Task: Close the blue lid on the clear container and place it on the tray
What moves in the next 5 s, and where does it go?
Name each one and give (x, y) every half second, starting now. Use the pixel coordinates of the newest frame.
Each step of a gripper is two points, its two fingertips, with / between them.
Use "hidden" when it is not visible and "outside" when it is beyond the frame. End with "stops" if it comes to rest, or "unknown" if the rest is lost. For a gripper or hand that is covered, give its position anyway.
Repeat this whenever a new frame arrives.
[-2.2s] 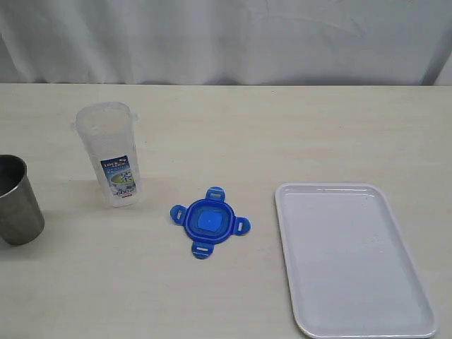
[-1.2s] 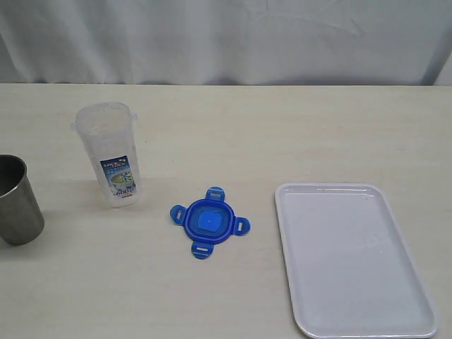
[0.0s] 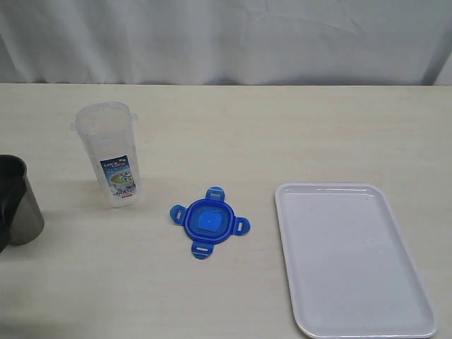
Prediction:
robot's left gripper: outside/(24, 182) outside/(16, 181) outside/(17, 181) outside/(31, 199) outside/(45, 202) outside/(47, 195) outside/(49, 191) outside/(48, 186) outside/(48, 184) outside/(51, 187) outside/(52, 190)

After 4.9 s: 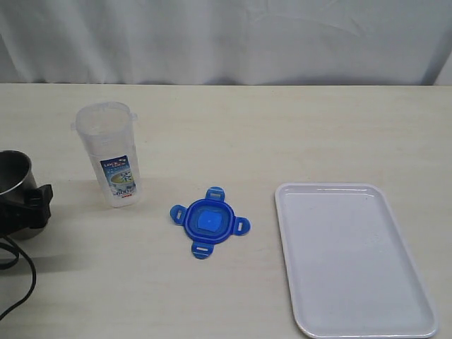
steel cup: (18, 195) (19, 194) (25, 193) (30, 183) (34, 147) (43, 121) (52, 98) (59, 92) (59, 94) (60, 97) (60, 101)
robot's left gripper: outside/(52, 189) outside/(46, 192) (9, 194)/(58, 193) (10, 184)/(60, 186) (22, 147)/(70, 153) (24, 116)/(72, 122) (34, 90)/(81, 105) (44, 82)/(87, 113) (44, 83)/(87, 114) (44, 86)/(85, 119) (43, 89)/(83, 125)

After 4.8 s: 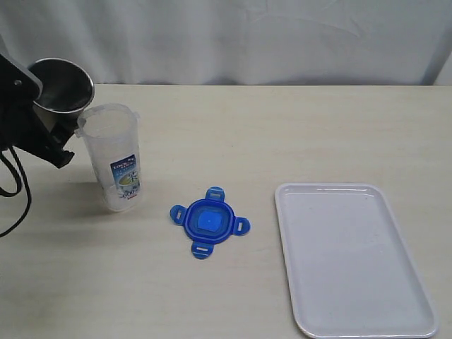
steel cup: (60, 100) (60, 104) (59, 107) (56, 102) (47, 84) (54, 84) stops
robot's left gripper: (44, 87)/(84, 122) (43, 90)/(82, 127) (42, 94)/(80, 131) (38, 91)/(79, 125) (28, 73)/(72, 109) (37, 70)/(78, 110) (37, 70)/(78, 110) (39, 67)/(77, 111) (40, 65)/(78, 110) stops

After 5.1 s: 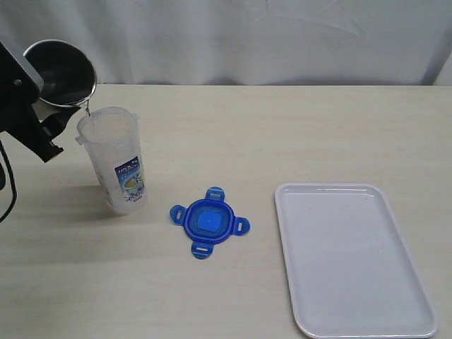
steel cup: (57, 83) (58, 83) (58, 83) (55, 80) (32, 69) (45, 72) (44, 92) (52, 105) (52, 103) (52, 103) (56, 103)
robot's left gripper: (41, 62)/(78, 108) (42, 61)/(78, 108) (43, 61)/(79, 108) (40, 65)/(82, 105) (17, 67)/(69, 83) (31, 71)/(76, 75) (35, 100)/(75, 96) (36, 105)/(76, 104) (36, 101)/(76, 100) (36, 102)/(76, 99) (40, 101)/(79, 100)

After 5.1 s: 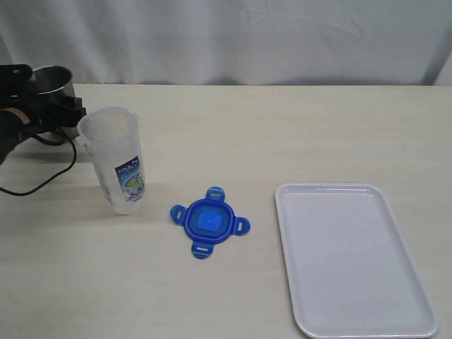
robot's left gripper: (43, 101)/(82, 101) (46, 106)/(85, 106) (51, 104)/(89, 105) (46, 104)/(94, 105) (46, 116)/(94, 118) (15, 123)/(69, 125) outside/(23, 102) outside/(16, 118) (33, 164)/(103, 174) (107, 184)/(148, 198) (127, 223)/(166, 234)

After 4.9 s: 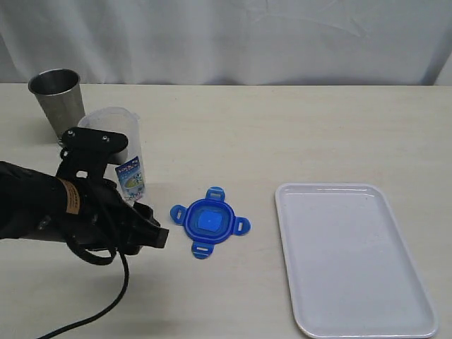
blue lid: (210, 222) (210, 222) (210, 222) (210, 222) (210, 222) (210, 222) (210, 222) (210, 222) (210, 222) (210, 222) (201, 230)
robot's left gripper: (122, 220)/(161, 232) (144, 219)/(181, 228) (182, 221)/(198, 229) (234, 222)/(243, 227) (209, 220)/(229, 239) (173, 210)/(195, 230) (210, 212)/(229, 234) (206, 195)/(224, 217) (211, 215)/(212, 217) (209, 228)/(210, 229) (193, 231)/(194, 234)

